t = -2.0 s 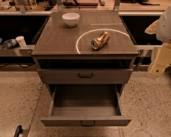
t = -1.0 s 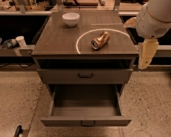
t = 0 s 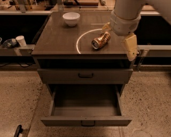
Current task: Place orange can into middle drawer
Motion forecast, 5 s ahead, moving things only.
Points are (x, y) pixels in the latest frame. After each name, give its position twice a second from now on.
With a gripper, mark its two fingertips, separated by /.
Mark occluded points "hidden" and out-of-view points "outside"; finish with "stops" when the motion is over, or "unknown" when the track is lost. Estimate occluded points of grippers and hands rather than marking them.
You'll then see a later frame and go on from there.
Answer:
orange can: (101, 40) (101, 40) (101, 40) (101, 40) (101, 40) (101, 40) (100, 40) (100, 40) (99, 40) (105, 41) (117, 49)
robot gripper: (102, 31)/(131, 60) (89, 34)/(121, 55) (80, 36)/(114, 51) (80, 35)/(111, 48) (80, 33)/(109, 46) (83, 34)/(107, 44) (90, 38)/(103, 44) (91, 39)/(102, 45) (91, 38)/(101, 46) (96, 34)/(106, 46) (108, 40)/(117, 55)

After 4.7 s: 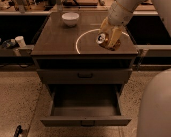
orange can: (109, 42) (121, 52) (121, 62) (114, 72) (108, 79) (102, 85) (95, 91) (95, 98) (94, 98) (85, 102) (81, 102)
robot gripper: (99, 34)/(110, 47) (112, 43)/(120, 60) (113, 53)/(119, 70) (110, 62)/(112, 79) (105, 69)/(105, 86) (99, 75)/(99, 91) (94, 82)/(92, 97) (93, 90)/(92, 102) (92, 90)/(91, 103) (84, 95)/(83, 107) (81, 95)/(78, 106)

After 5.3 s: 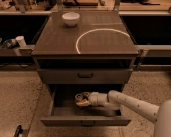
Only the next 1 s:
robot gripper: (80, 94)/(76, 104) (80, 93)/(76, 102) (81, 90)/(76, 100)

